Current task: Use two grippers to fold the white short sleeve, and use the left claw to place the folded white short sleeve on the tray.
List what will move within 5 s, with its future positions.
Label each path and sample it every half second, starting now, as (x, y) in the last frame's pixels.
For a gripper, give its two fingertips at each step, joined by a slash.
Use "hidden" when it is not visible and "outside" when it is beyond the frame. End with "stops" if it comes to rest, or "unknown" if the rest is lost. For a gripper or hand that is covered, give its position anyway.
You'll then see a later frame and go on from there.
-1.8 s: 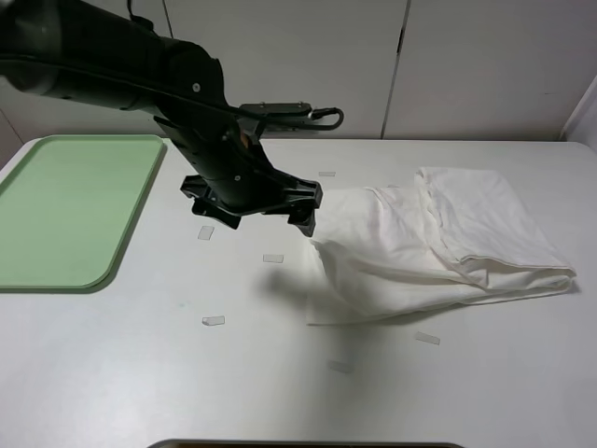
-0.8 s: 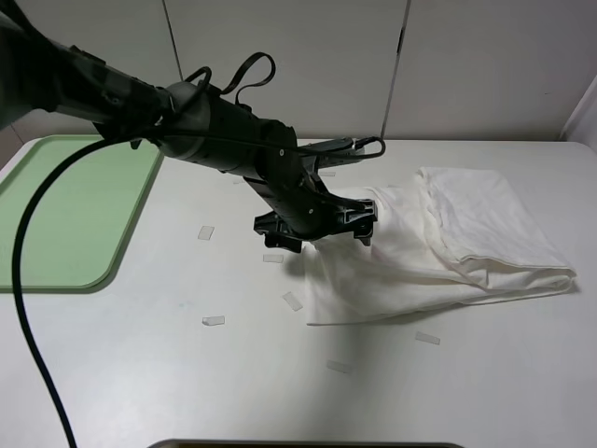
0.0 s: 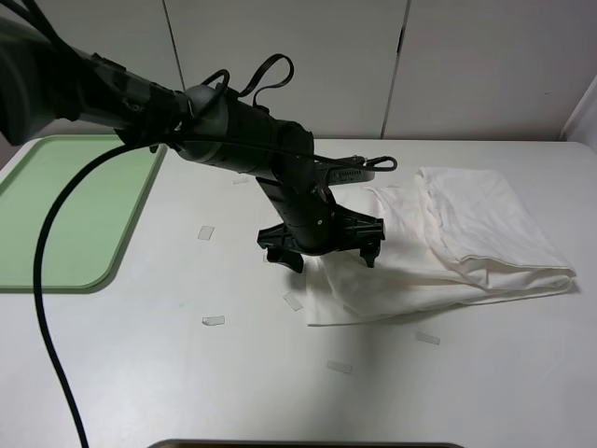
white short-sleeve shirt: (432, 246) (432, 246) (434, 246) (415, 245) (367, 246) (310, 251) (268, 257) (294, 268) stops
left gripper: (300, 273)/(370, 267) (305, 260)/(374, 254) (326, 261)/(371, 256) (322, 249)/(340, 249) (288, 229)/(298, 232) (246, 211)/(254, 214) (224, 201)/(230, 205) (292, 229)/(297, 232) (308, 226)/(356, 239) (299, 214)/(377, 235) (304, 236)/(381, 254)

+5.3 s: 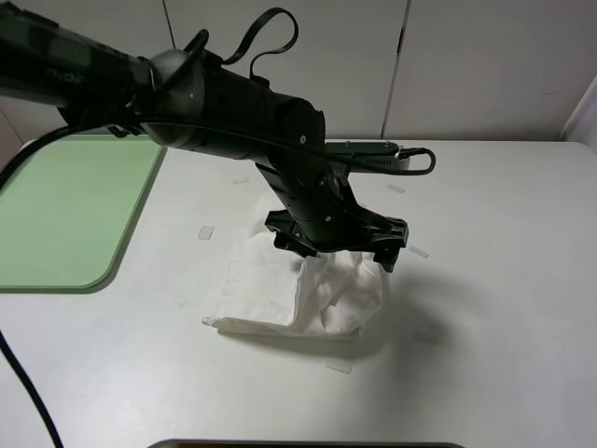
white short-sleeve shirt: (298, 268) (298, 268) (299, 268) (300, 266) (300, 266) (299, 268) (294, 268) (262, 261) (227, 252) (166, 223) (111, 205)
left gripper: (313, 259)/(388, 273) (346, 248)/(427, 260) (321, 227)/(403, 245) (223, 227)/(297, 245) (226, 259)/(297, 273) (234, 275)/(295, 288) (243, 275)/(284, 288) (226, 266)/(242, 273) (197, 253)/(203, 257) (137, 225)/(143, 229) (81, 210)/(87, 214)

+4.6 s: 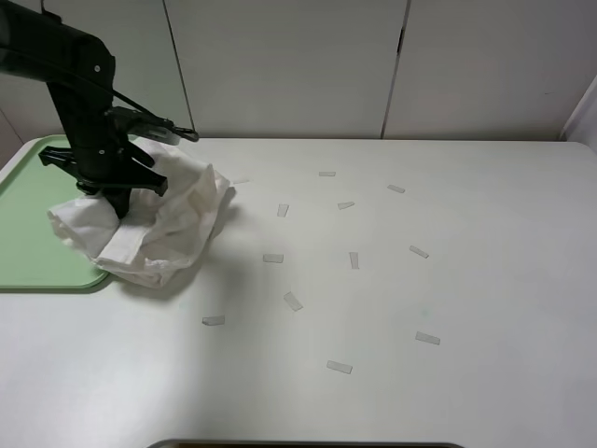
white short-sleeve shirt: (145, 213) (98, 202) (62, 195) stops
left gripper: (117, 216)/(122, 219) (67, 208)/(73, 211) (22, 199)/(41, 206) (0, 192)/(65, 204) (12, 186)/(85, 190) (27, 172)/(100, 176) (10, 200)/(84, 205) (9, 197)/(84, 200) (11, 185)/(87, 187) outside outside

